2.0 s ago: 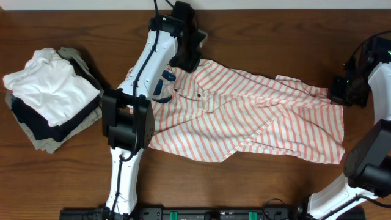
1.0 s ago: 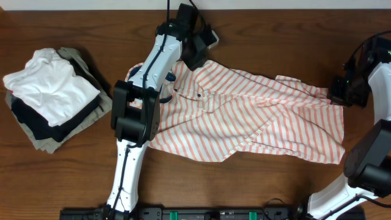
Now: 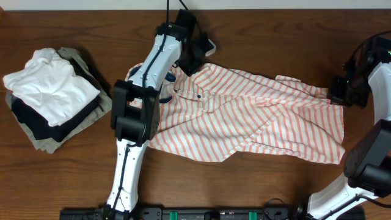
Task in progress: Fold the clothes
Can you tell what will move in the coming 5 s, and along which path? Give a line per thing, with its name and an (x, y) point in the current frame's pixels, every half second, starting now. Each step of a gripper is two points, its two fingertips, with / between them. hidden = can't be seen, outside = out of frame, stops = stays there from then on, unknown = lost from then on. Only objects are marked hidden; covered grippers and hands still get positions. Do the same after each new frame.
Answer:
robot's left gripper: (196, 68)/(196, 69) (189, 73)/(189, 74) (181, 102)/(181, 103) (177, 119)/(178, 119) (180, 92)/(181, 92) (201, 72)/(201, 73) (191, 102)/(192, 102) (185, 100)/(188, 100) (189, 90)/(193, 91) (175, 88)/(183, 90) (157, 94)/(166, 96)
robot's right gripper: (332, 102)/(332, 102) (332, 102)/(332, 102) (340, 109)/(340, 109) (330, 123)/(339, 127) (322, 108)/(325, 109) (310, 105)/(312, 106) (311, 111)/(314, 113) (315, 110)/(319, 112) (323, 97)/(329, 99) (333, 94)/(348, 100) (343, 107)/(362, 119)

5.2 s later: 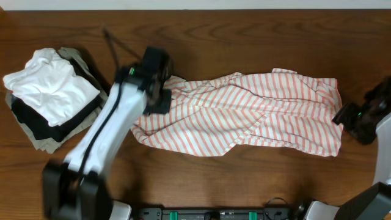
robot's left gripper: (152, 107)/(163, 108) (147, 136)/(160, 135) (145, 141)/(161, 139) (142, 147)/(163, 142) (143, 142)/(165, 136) (153, 142)/(154, 142) (145, 128)/(146, 128) (147, 110)/(147, 110) (145, 91)/(145, 91) (154, 114)/(165, 109) (157, 122)/(165, 117)
robot's right gripper: (333, 121)/(349, 133) (316, 141)/(329, 155) (320, 147)/(333, 161) (326, 157)/(326, 157) (326, 156)/(326, 156) (326, 156)/(326, 156) (332, 148)/(332, 148) (335, 134)/(335, 134) (338, 120)/(338, 120) (335, 122)/(335, 122) (334, 123)/(334, 123)

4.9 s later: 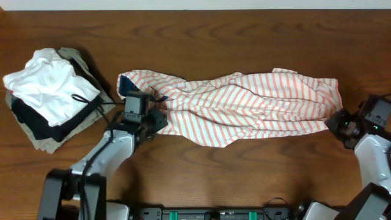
red and white striped shirt: (227, 106) (227, 105) (229, 99) (228, 97) (227, 98) (227, 98) (227, 98) (228, 98) (232, 98) stops
robot's left gripper: (156, 122)/(166, 116) (161, 112)/(162, 111) (152, 100)/(153, 99) (155, 91)/(155, 91) (149, 100)/(155, 96) (135, 81)/(157, 74) (173, 89)/(180, 89) (175, 94)/(182, 94) (176, 95)/(193, 96) stops
robot's right gripper: (334, 123)/(334, 123) (334, 123)/(334, 123) (338, 115)/(338, 115) (338, 106)/(338, 106) (331, 101)/(339, 109) (345, 89)/(355, 98) (311, 89)/(315, 91) (294, 100)/(298, 102) (307, 100)/(313, 103) (330, 93)/(345, 102) (331, 104)/(353, 120)

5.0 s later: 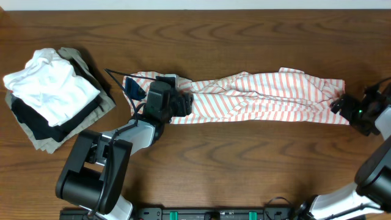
red and white striped shirt: (233, 98) (234, 98) (233, 98) (233, 99) (241, 101) (245, 101) (244, 101) (243, 101) (240, 101) (236, 100) (235, 100)
robot's right gripper: (332, 105)/(354, 121) (324, 93)/(343, 106) (316, 99)/(320, 101) (335, 107)/(335, 107) (342, 94)/(342, 94) (279, 92)/(280, 92) (254, 105)/(266, 103) (244, 107)/(257, 102) (227, 106)/(237, 100) (228, 94)/(241, 87) (258, 93)/(276, 89)

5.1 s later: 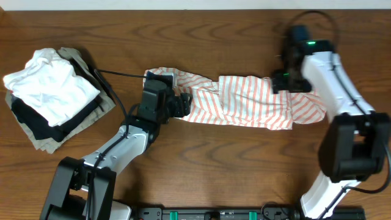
red and white striped shirt: (235, 100) (235, 100) (235, 100) (235, 100) (230, 99) (224, 98) stops
robot's right gripper: (276, 90)/(297, 90) (313, 102)/(335, 110) (309, 105)/(326, 112) (312, 103)/(312, 103) (275, 73)/(277, 73) (244, 101)/(249, 99) (272, 77)/(285, 75) (269, 86)/(278, 84) (276, 87)/(276, 87) (255, 85)/(257, 84) (252, 81)/(264, 75)

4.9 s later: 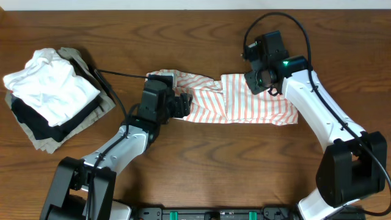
red and white striped shirt: (224, 98) (224, 98) (224, 98) (219, 100) (216, 101) (217, 101) (217, 101) (217, 101) (218, 100) (218, 100) (214, 100)
robot's left gripper: (175, 96)/(192, 97) (175, 96)/(192, 97) (175, 96)/(192, 97) (175, 96)/(192, 97) (175, 95)/(192, 96) (139, 83)/(159, 80) (142, 94)/(160, 89) (146, 93)/(163, 89) (157, 91)/(158, 91) (152, 74)/(153, 74) (157, 76)/(158, 76)
robot's right gripper: (250, 82)/(262, 76) (261, 86)/(273, 81) (268, 83)/(268, 83) (251, 94)/(251, 94) (245, 108)/(255, 99) (249, 90)/(261, 83) (250, 95)/(261, 90) (250, 94)/(261, 89) (251, 94)/(261, 90) (281, 85)/(293, 85) (286, 91)/(297, 92)

